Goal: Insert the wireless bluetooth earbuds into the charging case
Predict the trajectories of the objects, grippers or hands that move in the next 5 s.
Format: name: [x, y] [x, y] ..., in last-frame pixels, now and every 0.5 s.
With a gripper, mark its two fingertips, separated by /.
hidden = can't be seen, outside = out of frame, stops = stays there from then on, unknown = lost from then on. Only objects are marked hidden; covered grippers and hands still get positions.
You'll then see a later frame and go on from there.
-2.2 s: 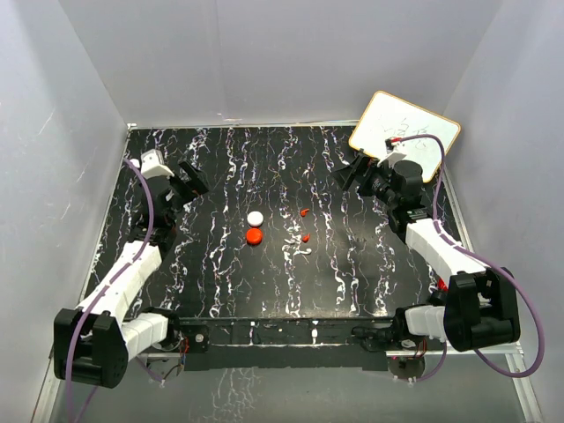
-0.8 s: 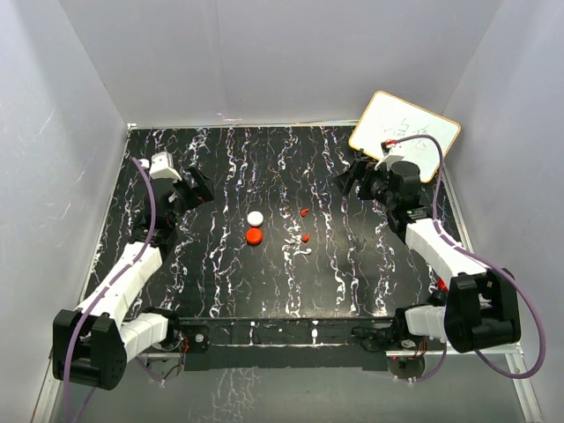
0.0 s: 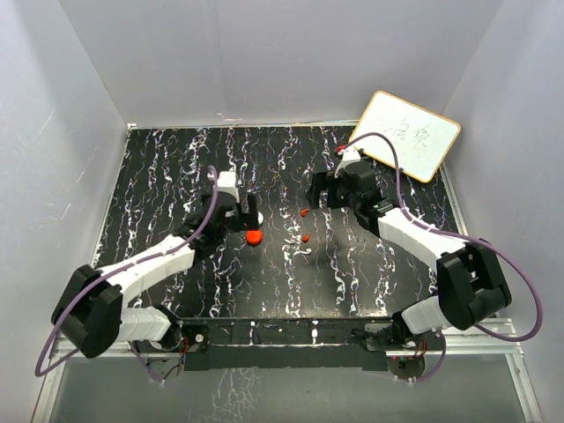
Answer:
red earbud charging case: [254, 236] hidden hidden hidden hidden hidden hidden [266, 224] [277, 221] stops
robot's left gripper: [226, 213]/[257, 214] [230, 233]/[260, 239] [235, 234]/[262, 239] [241, 236]/[264, 240] [241, 236]/[264, 241] [247, 236]/[261, 239] [248, 229]/[261, 234] [260, 222]/[272, 229] [272, 221]/[283, 229] [276, 217]/[287, 226] [276, 217]/[287, 227]
robot's right gripper: [306, 195]/[334, 191] [303, 197]/[331, 193] [304, 197]/[332, 193] [304, 197]/[333, 193] [305, 197]/[333, 192] [304, 198]/[332, 193] [296, 208]/[317, 204] [290, 212]/[301, 211] [282, 217]/[292, 215] [281, 217]/[288, 216] [282, 216]/[285, 215]

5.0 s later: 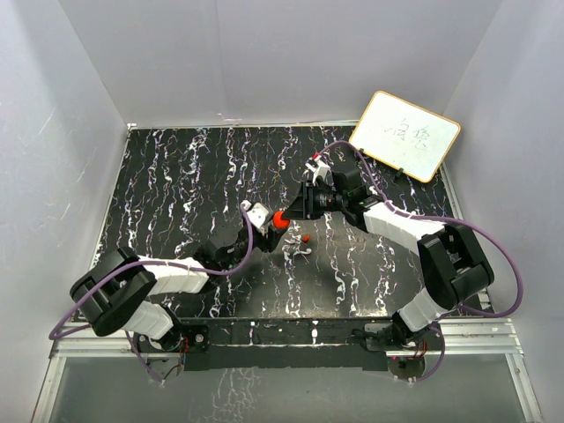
red earbud charging case: [280, 219] [279, 220] [279, 220] [279, 219] [280, 219] [281, 220] [281, 222] [281, 223] [283, 221] [285, 210] [282, 195]
robot's left gripper: [276, 217]/[287, 227] [273, 218]/[284, 228] [274, 216]/[285, 226] [275, 215]/[286, 225] [275, 215]/[286, 226] [276, 217]/[287, 227] [276, 219]/[287, 229] [275, 220]/[286, 229] [273, 218]/[284, 227] [261, 212]/[279, 226] [260, 211]/[280, 228]
robot's right gripper: [282, 216]/[285, 215] [280, 216]/[284, 216] [280, 215]/[283, 215] [281, 214]/[284, 214] [281, 215]/[285, 215] [282, 216]/[286, 216] [280, 219]/[285, 218] [279, 220]/[285, 217] [279, 218]/[285, 216] [286, 212]/[292, 211] [282, 187]/[287, 188]

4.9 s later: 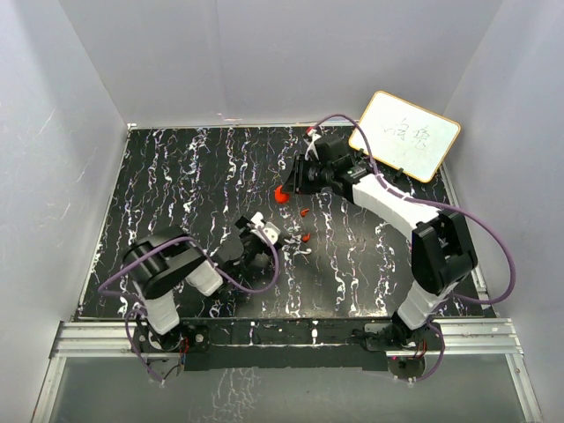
red earbud charging case: [282, 195] [283, 196] [281, 198] [281, 198] [281, 200] [281, 202] [282, 204] [284, 210] [285, 215] stops
robot's left gripper: [259, 211]/[279, 228] [265, 200]/[279, 211] [266, 198]/[280, 209] [270, 198]/[283, 211] [275, 197]/[285, 207] [277, 198]/[284, 206] [278, 199]/[284, 205] [280, 208]/[285, 214] [281, 213]/[286, 219] stops
robot's right gripper: [282, 190]/[287, 191] [282, 190]/[288, 192] [283, 190]/[288, 192] [282, 192]/[287, 195] [282, 197]/[287, 200] [282, 197]/[286, 200] [282, 197]/[287, 199] [285, 205]/[291, 207] [286, 210]/[292, 210] stops

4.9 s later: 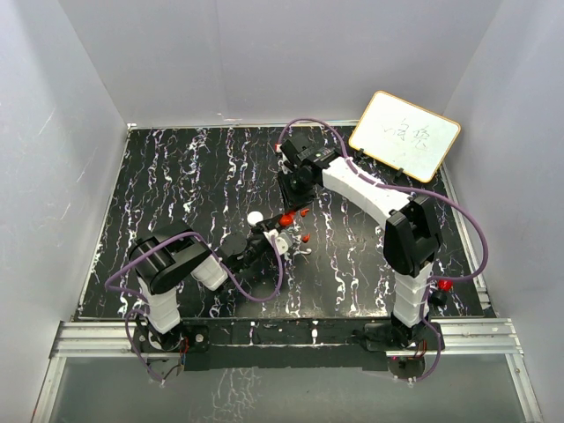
red earbud charging case: [286, 218] [286, 217] [286, 213] [286, 212] [280, 202] [273, 192] [271, 187] [276, 191] [277, 185] [274, 182] [274, 182]
robot's left gripper: [283, 216]/[287, 222] [284, 215]/[288, 221] [285, 213]/[288, 219] [284, 212]/[288, 218] [271, 194]/[276, 198] [272, 189]/[277, 193] [273, 191]/[277, 195] [278, 196]/[281, 200] [278, 191]/[280, 194] [276, 190]/[277, 192] [276, 189]/[277, 190]
robot's right gripper: [286, 213]/[292, 211] [284, 212]/[291, 210] [276, 210]/[289, 205] [282, 182]/[297, 180] [283, 170]/[298, 169] [281, 179]/[293, 178] [288, 184]/[299, 183] [291, 189]/[300, 188] [292, 191]/[298, 190] [291, 186]/[297, 185] [289, 184]/[292, 184]

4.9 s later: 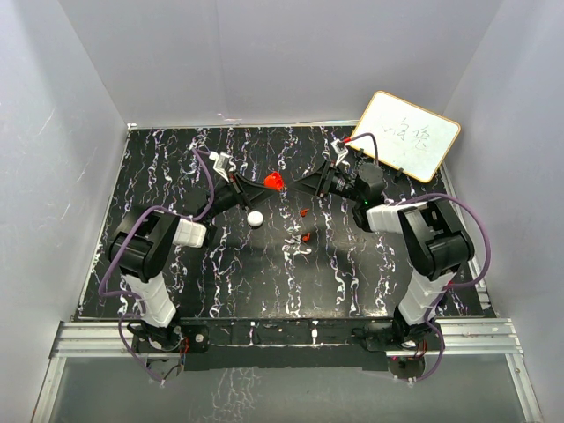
red earbud charging case: [274, 182] [273, 182] [274, 183] [278, 185] [279, 186] [278, 186] [279, 184] [290, 189] [297, 188] [298, 193] [294, 201]
robot's left gripper: [276, 189]/[277, 190] [276, 189]/[277, 190] [279, 191]/[279, 192] [282, 194]/[282, 195] [282, 194]/[282, 195] [278, 193]/[279, 195] [265, 195]/[267, 197] [263, 201]/[268, 206] [267, 211]/[271, 219] [271, 209]/[275, 222] [278, 213]/[281, 227]
robot's right gripper: [289, 184]/[292, 184] [280, 184]/[282, 184] [279, 182]/[279, 182] [278, 178]/[279, 178] [278, 178]/[279, 178] [277, 180]/[278, 180] [279, 173]/[280, 171] [289, 180]/[292, 178] [295, 180]/[298, 176] [295, 186]/[296, 181] [288, 195]/[289, 190]

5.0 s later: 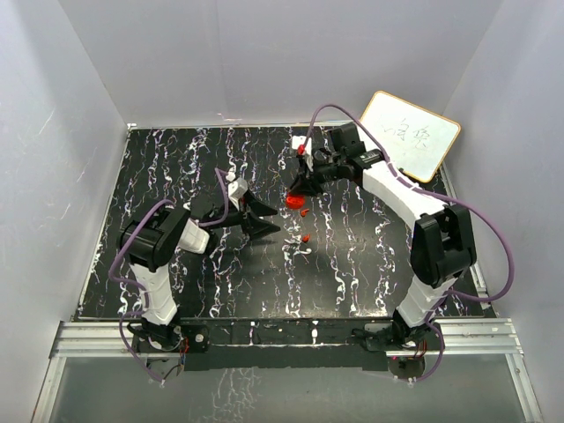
red earbud charging case: [294, 200] [287, 212] [285, 215] [281, 217] [279, 216] [279, 214] [275, 211] [260, 203] stops
robot's left gripper: [278, 213]/[280, 228] [277, 212]/[279, 218] [276, 217]/[279, 229] [278, 217]/[281, 228] [279, 218]/[281, 225] [279, 218]/[281, 224] [275, 215]/[277, 221] [260, 207]/[264, 212] stops
robot's right gripper: [289, 194]/[289, 189] [280, 207]/[280, 201] [278, 209]/[278, 204] [273, 213]/[272, 208] [271, 212]/[270, 207] [270, 213]/[268, 203] [270, 204]/[270, 184] [283, 177]/[298, 166] [301, 203]/[314, 198] [296, 225]/[308, 219] [301, 236]/[312, 229]

